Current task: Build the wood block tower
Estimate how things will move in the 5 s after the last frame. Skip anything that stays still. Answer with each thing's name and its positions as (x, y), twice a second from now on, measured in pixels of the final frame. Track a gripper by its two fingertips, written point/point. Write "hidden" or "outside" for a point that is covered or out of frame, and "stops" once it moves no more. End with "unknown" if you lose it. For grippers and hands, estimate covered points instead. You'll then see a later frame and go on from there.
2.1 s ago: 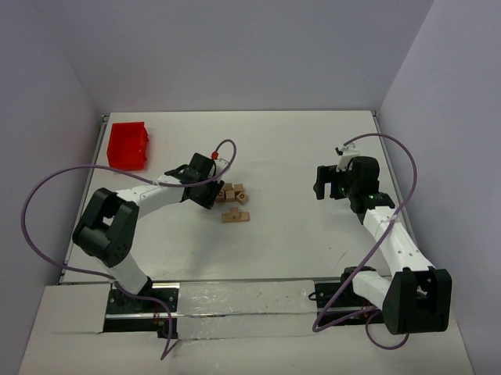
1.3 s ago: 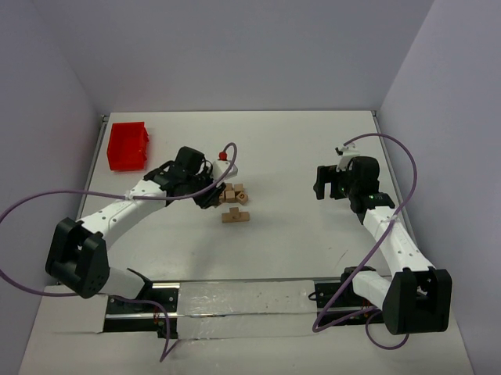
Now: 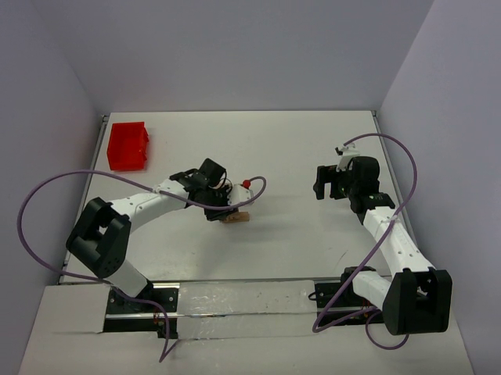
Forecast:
robot's left gripper: (224, 211)/(225, 219) (226, 211)/(226, 218) (227, 211)/(227, 218) (227, 210)/(227, 218) (227, 204)/(226, 224) (212, 187)/(215, 214) (173, 184)/(191, 201) (175, 184)/(191, 198) (177, 189)/(192, 202) (177, 191)/(193, 204) (179, 193)/(193, 206)
robot's right gripper: (314, 187)/(339, 183) (314, 187)/(339, 183) (314, 187)/(339, 183) (314, 187)/(339, 183) (314, 187)/(339, 183) (311, 187)/(336, 183) (278, 192)/(290, 183) (253, 204)/(264, 193) (243, 204)/(254, 193) (242, 200)/(249, 193) (247, 205)/(251, 198)

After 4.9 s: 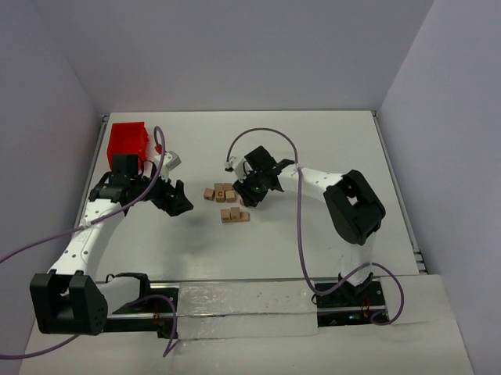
wooden block with letter Q: (243, 200) (248, 199) (251, 209) (247, 214) (245, 213) (244, 213) (244, 213) (243, 213) hidden hidden (243, 213)
robot's left gripper: (178, 192)/(193, 205) (182, 194)/(195, 208) (185, 196)/(197, 210) (185, 197)/(197, 211) (185, 198)/(197, 212) (185, 198)/(197, 212) (185, 198)/(197, 212) (185, 197)/(196, 212) (185, 197)/(196, 212) (183, 195)/(196, 208) (195, 186)/(207, 195)
robot's right gripper: (245, 205)/(249, 198) (251, 205)/(252, 196) (254, 213)/(253, 204) (252, 219)/(251, 210) (249, 218)/(248, 209) (248, 217)/(247, 209) (247, 218)/(246, 209) (246, 218)/(245, 209) (246, 223)/(244, 205) (246, 221)/(244, 197) (261, 195)/(267, 170)

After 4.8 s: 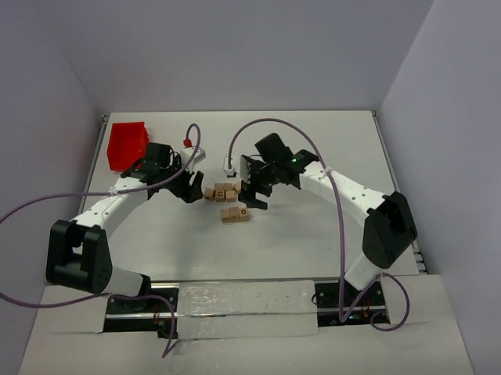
wooden block: (209, 194) (209, 194) (209, 194) hidden (210, 193) (208, 190) (215, 201) (222, 207) stops
robot's left gripper: (190, 186)/(202, 196) (198, 188)/(207, 194) (199, 187)/(211, 196) (203, 194)/(213, 202) (204, 191)/(212, 197) (203, 189)/(208, 194) (211, 199)/(213, 206) (221, 210)/(222, 218) stops
robot's right gripper: (248, 206)/(249, 180) (280, 195)/(292, 172) (289, 195)/(304, 175) (290, 193)/(306, 175) (290, 194)/(307, 175) (290, 192)/(307, 174) (290, 198)/(306, 179) stops

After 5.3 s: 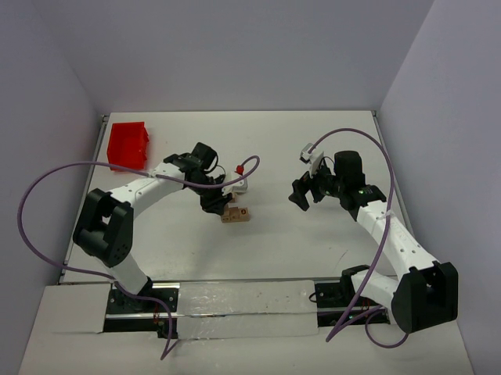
robot's left gripper: (223, 207)/(223, 214) (223, 206)/(223, 213) (223, 207)/(223, 214) (223, 206)/(224, 214) (224, 206)/(224, 213) (224, 204)/(224, 211) (223, 206)/(223, 214) (223, 205)/(223, 214) (223, 197)/(224, 220) (202, 166)/(211, 191) (197, 175)/(203, 193)

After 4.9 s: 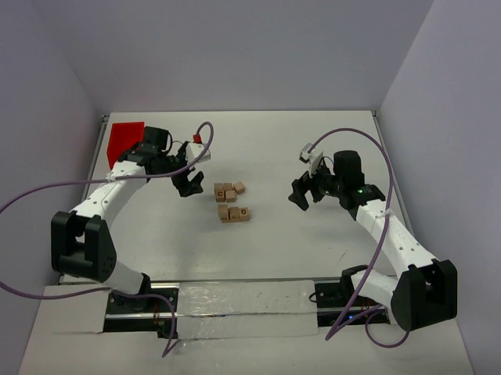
wooden block: (218, 188) (218, 188) (218, 188) (219, 188) (219, 182) (219, 181) (219, 181) (219, 181) (220, 181) (218, 177) (220, 166)
robot's left gripper: (195, 170)/(203, 190) (201, 183)/(205, 195) (204, 186)/(210, 199) (210, 186)/(216, 198) (211, 175)/(220, 185) (210, 173)/(215, 185) (214, 169)/(217, 183) (218, 175)/(220, 185) (219, 178)/(220, 183) (217, 177)/(218, 182) (215, 160)/(216, 166)

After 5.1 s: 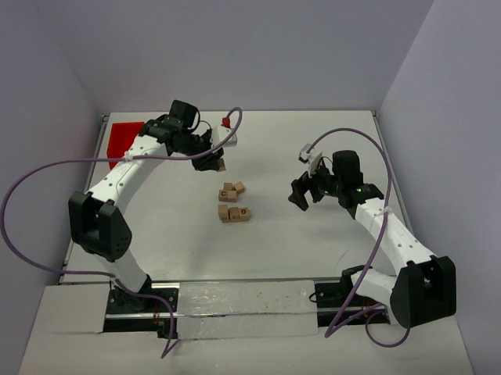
wooden block: (221, 165) (230, 187) (233, 199) (234, 203) (234, 205) stops
robot's left gripper: (218, 162)/(219, 168) (228, 190)/(229, 196) (232, 200)/(233, 206) (233, 201)/(233, 207) (233, 202)/(233, 208) (232, 204)/(233, 210) (231, 202)/(233, 212) (235, 192)/(237, 208) (203, 151)/(215, 174) (171, 167)/(191, 185) (171, 172)/(191, 184)
robot's right gripper: (289, 198)/(305, 180) (289, 198)/(305, 180) (289, 198)/(305, 180) (289, 198)/(305, 180) (289, 198)/(305, 180) (289, 198)/(305, 180) (289, 198)/(305, 180) (289, 198)/(305, 179) (288, 197)/(305, 179) (286, 179)/(303, 161) (272, 176)/(288, 162)

